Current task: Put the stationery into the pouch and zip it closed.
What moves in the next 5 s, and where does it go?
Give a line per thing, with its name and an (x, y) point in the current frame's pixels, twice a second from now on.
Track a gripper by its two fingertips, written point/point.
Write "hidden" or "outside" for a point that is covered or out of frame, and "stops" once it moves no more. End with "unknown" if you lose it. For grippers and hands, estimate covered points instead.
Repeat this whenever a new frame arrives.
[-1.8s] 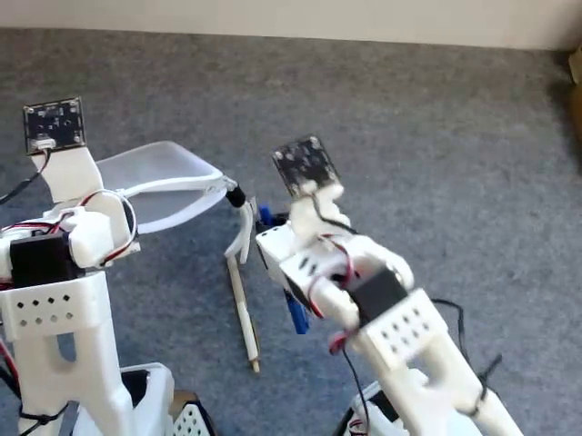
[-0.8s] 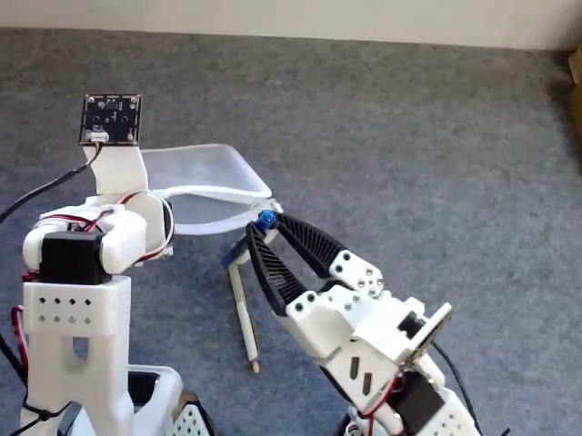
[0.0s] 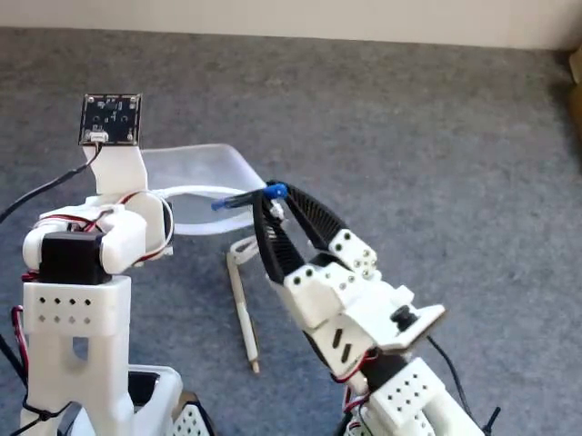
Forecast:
translucent mesh zip pouch: (199, 188) (199, 189) (199, 189) (201, 188) (201, 188) (175, 190) (139, 190) (132, 188) stops
blue marker: (249, 197) (234, 194) (221, 196) (211, 201) (207, 200) hidden (130, 194) stops
beige pen: (244, 312) (244, 312) (244, 312) (244, 312) (244, 312) (244, 312) (244, 312) (244, 312) (243, 312) (247, 314) (262, 322)
left gripper: (135, 189)/(142, 190) (135, 189)/(142, 190) (135, 189)/(142, 190) (138, 189)/(144, 190) (138, 189)/(145, 190) (109, 193)/(115, 193) (75, 197)/(82, 196) (70, 198)/(76, 196) stops
right gripper: (258, 192)/(273, 182) (238, 183)/(256, 175) (230, 189)/(244, 181) (224, 207)/(245, 197) (230, 222)/(266, 203) (238, 234)/(277, 213) (234, 253)/(271, 234) (225, 266)/(258, 248) (222, 272)/(252, 255) (225, 275)/(252, 261) (238, 278)/(257, 268)

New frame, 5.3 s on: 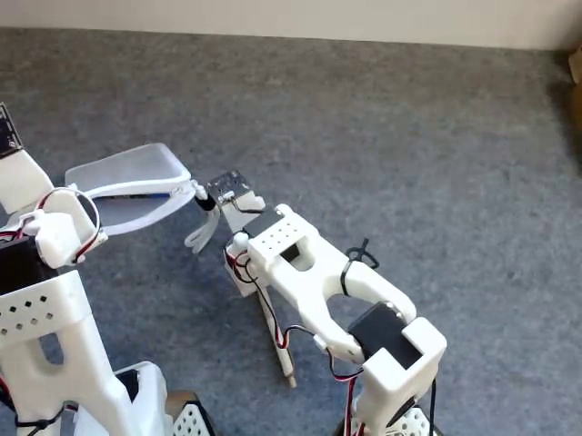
translucent mesh zip pouch: (128, 187) (128, 187) (128, 189) (129, 193) (135, 188) (174, 197) (205, 216) (202, 218) stops
blue marker: (127, 193) (127, 194) (126, 196) hidden (135, 195) (176, 203) (205, 221) stops
beige pen: (274, 327) (274, 328) (279, 332) (288, 346) (286, 334) (275, 304) (271, 274) (256, 238) (235, 202) (237, 199) (224, 219)
left gripper: (68, 198)/(75, 196) (68, 198)/(75, 196) (68, 199)/(75, 197) (70, 201)/(76, 199) (77, 198)/(83, 197) (109, 196)/(115, 196) (136, 200)/(143, 201) (132, 203)/(139, 205) stops
right gripper: (246, 280)/(261, 272) (246, 281)/(259, 274) (249, 286)/(262, 279) (257, 301)/(270, 294) (255, 288)/(268, 281) (251, 258)/(266, 250) (261, 236)/(280, 224) (262, 211)/(285, 199) (249, 176)/(272, 167) (255, 177)/(281, 164) (248, 204)/(283, 181)

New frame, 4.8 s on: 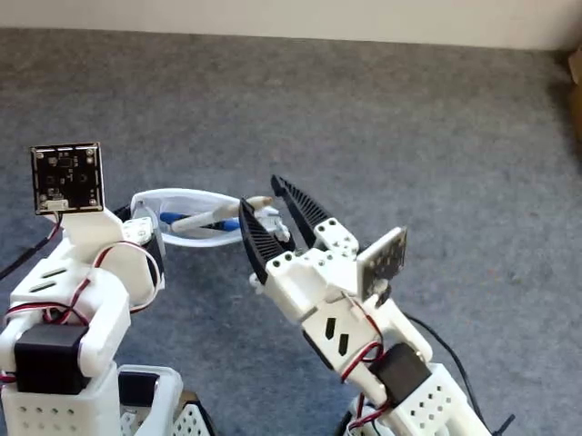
beige pen: (221, 214) (227, 226) (217, 228) (207, 230) (204, 230) (203, 229) (202, 228) (202, 226) stops
left gripper: (133, 203)/(139, 205) (133, 203)/(139, 205) (133, 203)/(140, 205) (134, 203)/(140, 205) (133, 203)/(140, 205) (133, 203)/(139, 205) (133, 203)/(139, 205) (134, 200)/(140, 202) (134, 192)/(140, 194) stops
right gripper: (243, 199)/(274, 176) (256, 212)/(296, 187) (247, 217)/(271, 202) (237, 222)/(246, 216) (247, 236)/(254, 231) (264, 252)/(269, 247) (276, 268)/(281, 263) (274, 280)/(280, 274) (273, 257)/(295, 242) (270, 243)/(297, 224) (269, 251)/(290, 236)

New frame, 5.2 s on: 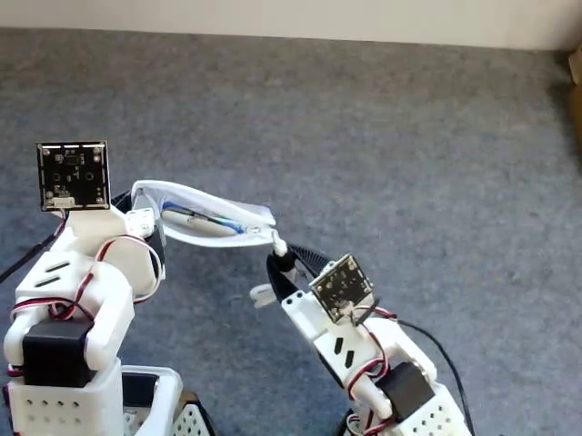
translucent mesh zip pouch: (201, 215) (212, 218) (223, 221) (282, 224) (342, 227) (342, 224) (343, 226) (346, 227) (346, 224) (344, 217) (342, 213)
blue marker: (203, 217) (213, 219) (224, 222) (271, 222) (318, 223) (320, 221) hidden hidden hidden hidden hidden
beige pen: (200, 224) (208, 226) (216, 228) (268, 218) (320, 207) (317, 205) (316, 211) (318, 214) (318, 213) (317, 211) (317, 208)
green glue stick: (224, 219) hidden hidden hidden (294, 203) (292, 206) (290, 215) (291, 219) stops
left gripper: (134, 191)/(140, 193) (141, 190)/(171, 195) (148, 190)/(202, 198) (213, 203)/(269, 221) (277, 216)/(336, 244) (265, 220)/(313, 252) (288, 249)/(314, 289) (310, 247)/(325, 277) (320, 245)/(327, 259) (319, 242)/(322, 249) (315, 238)/(319, 245)
right gripper: (270, 255)/(288, 244) (275, 277)/(291, 265) (279, 299)/(295, 286) (279, 303)/(296, 289) (279, 307)/(297, 292) (293, 295)/(314, 281) (313, 293)/(336, 279) (320, 293)/(343, 279) (328, 290)/(351, 275) (347, 260)/(369, 252) (367, 225)/(390, 219)

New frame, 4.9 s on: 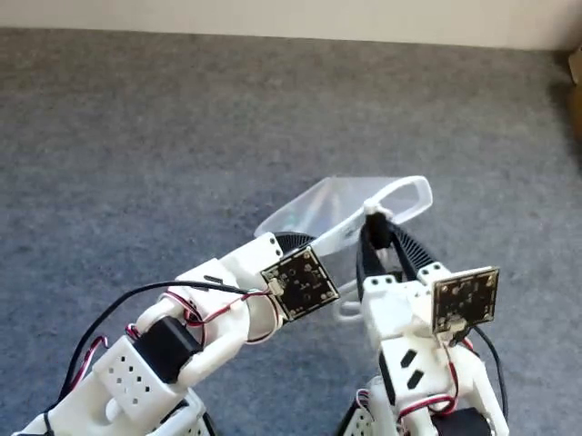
translucent mesh zip pouch: (342, 213) (341, 212) (339, 211) (337, 210) (331, 213) (329, 210) (293, 184) (264, 170) (221, 163) (176, 174) (174, 183)
blue marker: hidden hidden hidden hidden hidden hidden hidden hidden (227, 178) (200, 193) (201, 199)
beige pen: (317, 208) (316, 207) (316, 207) (315, 207) hidden hidden hidden hidden hidden (207, 177) (203, 185)
green glue stick: (290, 223) (289, 223) hidden hidden hidden hidden hidden hidden (231, 221) (226, 223) (225, 230)
left gripper: (316, 238)/(319, 245) (314, 237)/(317, 244) (311, 237)/(315, 244) (307, 236)/(311, 243) (291, 237)/(296, 243) (284, 233)/(290, 239) (247, 216)/(260, 227) (226, 202)/(240, 203) (180, 191)/(208, 193) (144, 198)/(183, 205) (128, 206)/(171, 212)
right gripper: (364, 227)/(387, 221) (379, 216)/(402, 212) (404, 202)/(427, 199) (426, 188)/(451, 187) (428, 185)/(453, 183) (427, 186)/(453, 183) (393, 207)/(447, 205) (322, 243)/(368, 223) (314, 245)/(359, 224) stops

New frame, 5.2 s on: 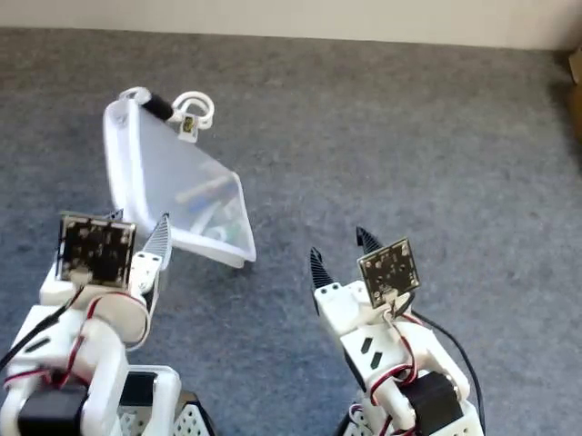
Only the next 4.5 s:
translucent mesh zip pouch: (173, 186) (160, 210) (146, 234) (141, 243) stops
blue marker: (202, 201) (189, 211) (175, 222) (170, 226) stops
beige pen: (202, 188) (185, 202) (169, 217) (162, 223) stops
green glue stick: (225, 233) (212, 239) (200, 246) (195, 249) stops
left gripper: (122, 210)/(166, 214) (121, 218)/(149, 221) (120, 226)/(132, 228) (127, 234)/(133, 234) (140, 240)/(146, 241) (154, 246)/(159, 247) (159, 259)/(165, 260) (162, 273)/(167, 274) (162, 283)/(167, 284) (162, 285)/(167, 286)
right gripper: (313, 247)/(357, 227) (313, 242)/(343, 229) (313, 237)/(328, 230) (319, 244)/(328, 239) (328, 258)/(338, 254) (338, 272)/(347, 269) (338, 277)/(347, 274) (336, 283)/(345, 281) (339, 302)/(349, 299) (340, 305)/(349, 302)

